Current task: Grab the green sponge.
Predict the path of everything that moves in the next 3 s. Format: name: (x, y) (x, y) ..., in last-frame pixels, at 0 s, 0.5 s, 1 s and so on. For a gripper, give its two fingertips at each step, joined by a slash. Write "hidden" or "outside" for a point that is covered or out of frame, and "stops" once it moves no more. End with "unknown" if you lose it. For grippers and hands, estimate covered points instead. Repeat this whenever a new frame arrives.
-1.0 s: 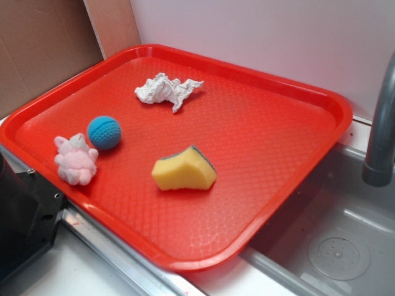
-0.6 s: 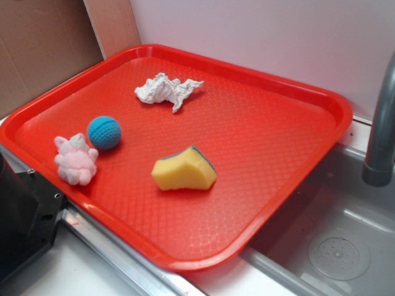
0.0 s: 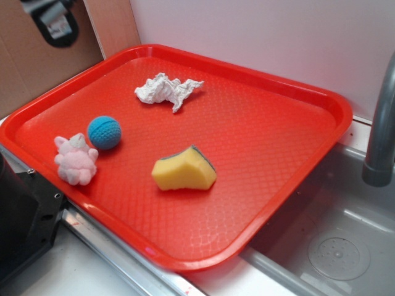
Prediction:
yellow sponge with green scouring side: (184, 170) (184, 170) (184, 171) (184, 172) (175, 155) (156, 98) (135, 49)
robot's right gripper: (58, 14)/(73, 36) (136, 57)/(139, 89) (184, 118)/(182, 154) (190, 168)/(184, 207) (178, 169)/(175, 191) (155, 103)/(164, 116) (112, 38)/(125, 43)

